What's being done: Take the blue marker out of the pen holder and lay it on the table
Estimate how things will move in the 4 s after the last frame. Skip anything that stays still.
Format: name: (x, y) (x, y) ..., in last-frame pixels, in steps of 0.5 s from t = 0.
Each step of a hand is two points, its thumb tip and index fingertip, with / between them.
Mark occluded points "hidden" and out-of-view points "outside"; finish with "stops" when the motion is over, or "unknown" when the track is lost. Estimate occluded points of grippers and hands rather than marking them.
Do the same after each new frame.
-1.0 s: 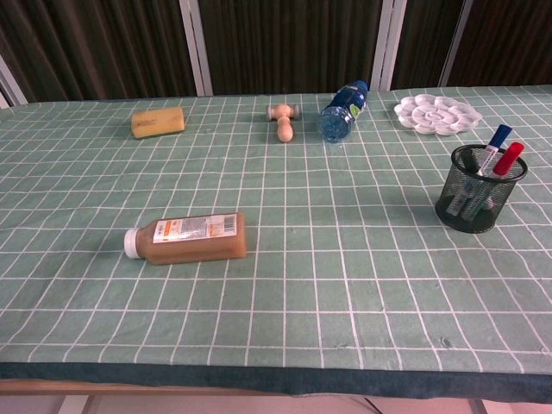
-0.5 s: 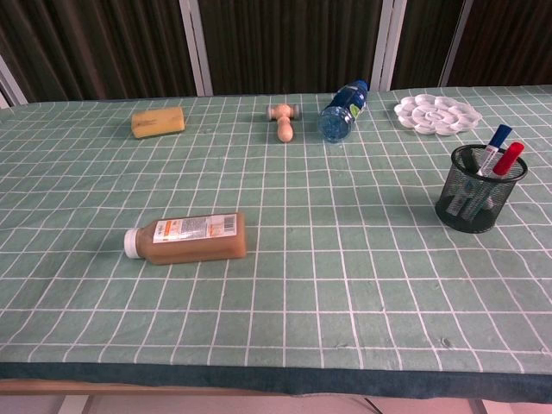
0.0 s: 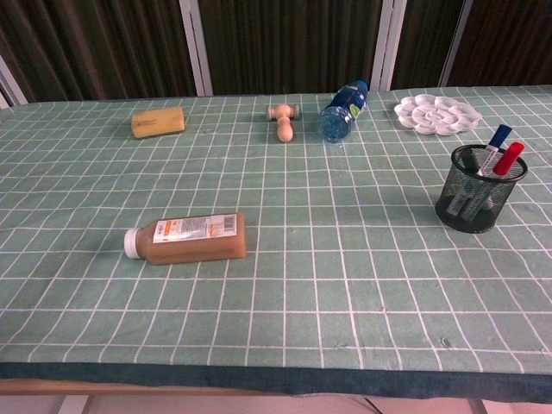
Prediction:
blue marker: (479, 170) (479, 170) (478, 169) (477, 167) (484, 164) (480, 143) (448, 71) (385, 96) (359, 167)
black mesh pen holder: (478, 189) (478, 189) (477, 188) (476, 186) (476, 186) (468, 185) (437, 182) stops
red-capped marker: (492, 181) (492, 181) (494, 180) (499, 176) (500, 177) (489, 176) (443, 171) (435, 171) (447, 173)
black-capped marker: (479, 180) (479, 180) (478, 180) (477, 177) (477, 177) (467, 175) (433, 169) stops
five-fingered robot hand: outside (482, 133)/(470, 99) (489, 143)/(483, 121) (494, 146)/(490, 130) (506, 148)/(504, 133) (509, 129)/(506, 115) (495, 58)/(485, 40) (429, 84)/(425, 64) (418, 119)/(428, 97)

